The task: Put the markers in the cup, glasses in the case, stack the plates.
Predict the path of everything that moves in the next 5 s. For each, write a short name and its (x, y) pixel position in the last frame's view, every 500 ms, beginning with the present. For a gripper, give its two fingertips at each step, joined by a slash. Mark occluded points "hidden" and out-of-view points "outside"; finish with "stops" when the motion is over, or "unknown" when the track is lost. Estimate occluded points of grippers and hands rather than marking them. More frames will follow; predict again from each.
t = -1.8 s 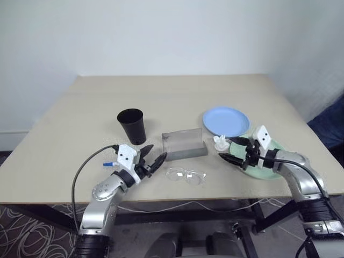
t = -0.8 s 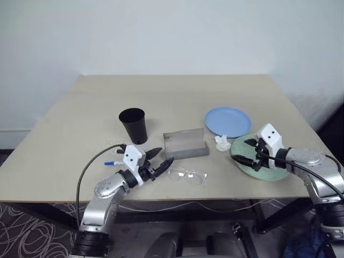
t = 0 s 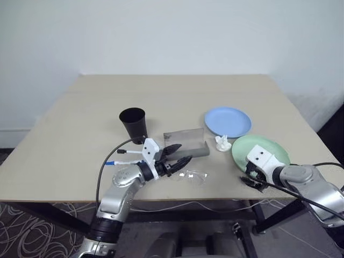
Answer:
green plate: (261, 157) (264, 153) (274, 149) (253, 119) (230, 109) (223, 116) stops
crumpled white tissue: (222, 143) (222, 143) (222, 143) (222, 143) (222, 143) (222, 143) (221, 143) (220, 140) (222, 129) (226, 124) (226, 124)
left gripper: (182, 145)/(192, 156) (185, 145)/(196, 157) (187, 145)/(197, 157) (186, 143)/(197, 155) (182, 141)/(193, 153) (179, 140)/(190, 151) (177, 139)/(188, 150) (175, 139)/(186, 150) (174, 138)/(185, 150) (173, 140)/(183, 151) (177, 148)/(181, 161)
right gripper: (249, 166)/(240, 178) (255, 167)/(249, 173) (261, 164)/(257, 169) (248, 136)/(245, 140) (234, 124)/(232, 128) (232, 122)/(225, 133) (228, 128)/(218, 141) (223, 135)/(214, 143) (224, 125)/(220, 131) (227, 114)/(221, 124) (220, 129)/(215, 140)

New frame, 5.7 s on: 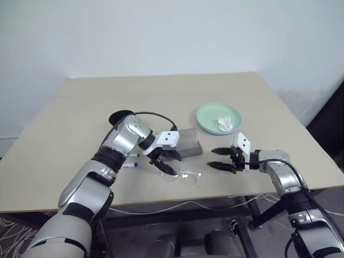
clear eyeglasses: (181, 176) (181, 176) (182, 175) (181, 169) (179, 141) (179, 139) (179, 143) (179, 148) (179, 149) (179, 149) hidden
left gripper: (181, 160)/(177, 175) (183, 166)/(180, 174) (183, 168)/(181, 173) (183, 164)/(182, 167) (180, 137)/(179, 140) (179, 135)/(178, 138) (181, 129)/(181, 134) (183, 116)/(184, 123) (173, 123)/(174, 126) (173, 137)/(172, 141) (171, 145)/(171, 148)
right gripper: (211, 151)/(207, 163) (211, 150)/(207, 163) (211, 149)/(206, 162) (213, 145)/(207, 157) (223, 134)/(215, 144) (225, 133)/(217, 144) (224, 134)/(215, 144) (222, 135)/(214, 145) (220, 134)/(212, 145) (219, 134)/(211, 145) (217, 134)/(209, 145)

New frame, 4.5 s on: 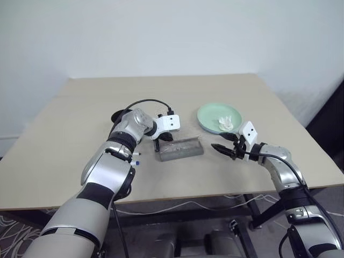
blue-capped marker: (118, 165) (118, 165) (118, 165) (118, 165) (120, 159) (119, 160) (119, 161) (118, 163) (128, 156) (155, 130) (138, 83)
left gripper: (173, 137)/(172, 141) (171, 145)/(171, 148) (140, 149)/(139, 153) (126, 162)/(121, 175) (127, 163)/(123, 176) (131, 151)/(125, 170) (127, 155)/(121, 174) (125, 160)/(121, 174) (134, 153)/(133, 159) (159, 127)/(157, 132) (137, 77)/(142, 80)
right gripper: (219, 134)/(211, 145) (217, 134)/(209, 145) (214, 134)/(206, 145) (210, 134)/(203, 145) stops

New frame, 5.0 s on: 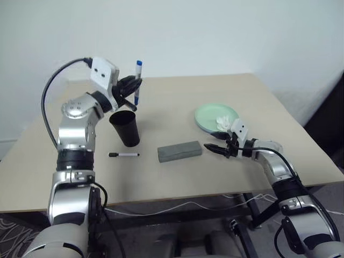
blue-capped marker: (138, 83) (126, 101) (127, 124) (129, 126) stops
black-capped marker: (125, 154) (125, 154) (125, 154) (125, 154) (125, 154) (125, 154) (125, 154) (125, 155) (124, 159) (123, 164) (131, 148)
left gripper: (137, 77)/(142, 80) (124, 96)/(129, 97) (120, 99)/(135, 105) (137, 103)/(145, 117) (131, 134)/(132, 148) (127, 154)/(125, 165) (125, 160)/(124, 167) (128, 148)/(126, 162) (128, 154)/(127, 164) (128, 159)/(127, 165) (135, 145)/(135, 148)

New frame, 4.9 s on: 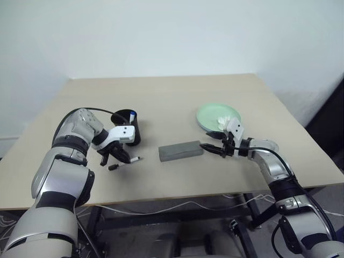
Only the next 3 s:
black-capped marker: (125, 163) (156, 90) (139, 94) (121, 97) hidden hidden hidden
left gripper: (130, 160)/(129, 163) (157, 84)/(158, 89) (138, 88)/(141, 91) (119, 92)/(123, 94) (119, 97)/(130, 101) (131, 93)/(146, 100) (146, 99)/(160, 109)

